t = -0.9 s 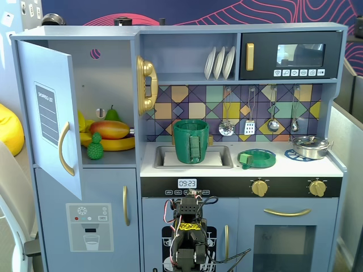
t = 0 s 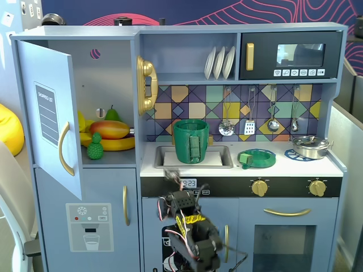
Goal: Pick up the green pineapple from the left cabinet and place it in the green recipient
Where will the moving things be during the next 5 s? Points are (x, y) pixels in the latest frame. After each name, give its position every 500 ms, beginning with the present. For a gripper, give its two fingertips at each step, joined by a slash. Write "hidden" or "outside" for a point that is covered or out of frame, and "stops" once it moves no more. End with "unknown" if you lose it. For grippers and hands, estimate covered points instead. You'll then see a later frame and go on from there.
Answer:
green toy pineapple: (95, 147) (95, 147) (95, 147) (95, 147) (95, 147) (95, 147) (95, 147) (96, 146) (97, 144) (140, 120) (185, 109)
gripper: (164, 209)/(164, 210) (127, 160)/(128, 177) (112, 150)/(113, 167) (112, 144)/(114, 163) (107, 140)/(109, 159) (103, 137)/(105, 156) (100, 136)/(102, 155) (97, 139)/(98, 146) (94, 136)/(96, 139) (143, 109)/(144, 113) (189, 97)/(190, 101)

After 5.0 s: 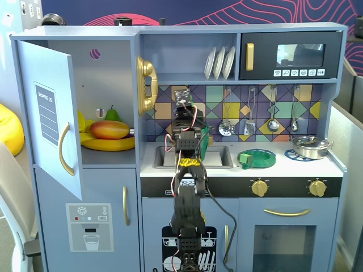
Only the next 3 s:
gripper: (189, 97)/(190, 101) (192, 103)/(192, 107) (191, 102)/(191, 118) (189, 118)/(190, 135) (192, 178)/(192, 196) (194, 227)/(194, 240) (194, 244)/(192, 256)

